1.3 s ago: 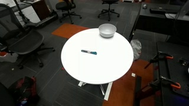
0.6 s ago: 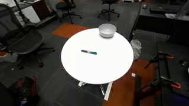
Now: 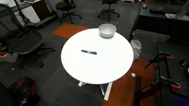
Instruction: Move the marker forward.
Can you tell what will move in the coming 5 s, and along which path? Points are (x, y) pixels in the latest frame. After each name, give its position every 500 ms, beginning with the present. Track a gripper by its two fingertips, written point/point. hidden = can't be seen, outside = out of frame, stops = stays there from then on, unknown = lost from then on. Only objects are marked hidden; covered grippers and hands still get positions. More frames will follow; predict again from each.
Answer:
gripper: outside (137, 4)/(136, 10) (115, 14)/(112, 22) (102, 24)/(98, 33) (97, 32)/(93, 40) (94, 32)/(90, 40) (93, 37)/(89, 45) (94, 42)/(90, 50) (92, 46)/(88, 53) (90, 48)/(86, 55) (87, 51)/(86, 54)

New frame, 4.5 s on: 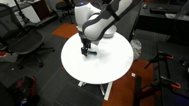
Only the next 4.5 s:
teal marker: (89, 52) (89, 52) (89, 52) (94, 50) (105, 49) (112, 49) (113, 50) (113, 52) stops
gripper: (89, 48)/(86, 55) (87, 51)/(86, 54) (86, 51)/(86, 53) (90, 49)/(89, 51) (103, 49)/(103, 50) (110, 49)/(111, 50) (111, 50)/(113, 51) (111, 50)/(115, 52) (108, 48)/(117, 53) (109, 46)/(118, 53)

